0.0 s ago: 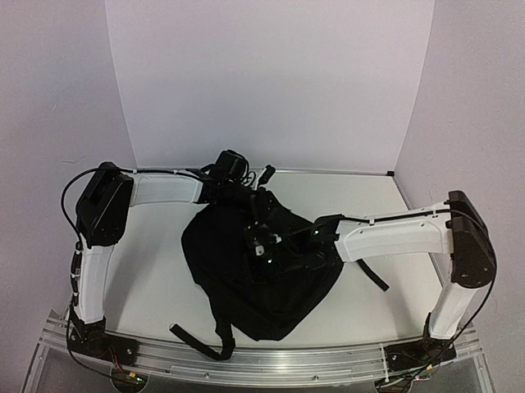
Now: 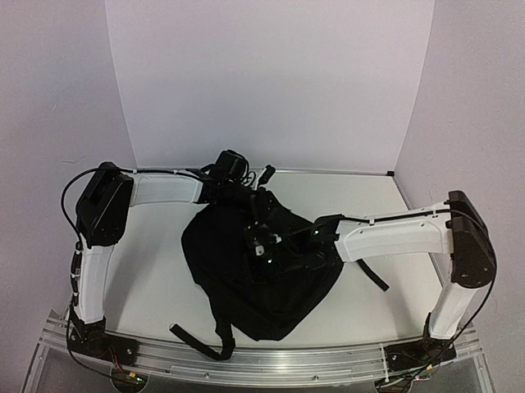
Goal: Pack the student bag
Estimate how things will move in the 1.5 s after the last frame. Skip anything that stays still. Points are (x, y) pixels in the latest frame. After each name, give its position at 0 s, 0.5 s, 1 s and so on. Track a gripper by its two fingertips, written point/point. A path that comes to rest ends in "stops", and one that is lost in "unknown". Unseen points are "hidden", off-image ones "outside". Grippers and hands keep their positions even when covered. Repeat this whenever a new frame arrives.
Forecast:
robot's left gripper: (277, 212)/(284, 211) (272, 214)/(285, 212) (202, 186)/(222, 180) (102, 193)/(124, 180)
robot's right gripper: (240, 291)/(240, 291) (217, 309)/(231, 304) (276, 215)/(304, 217) (370, 190)/(393, 201)

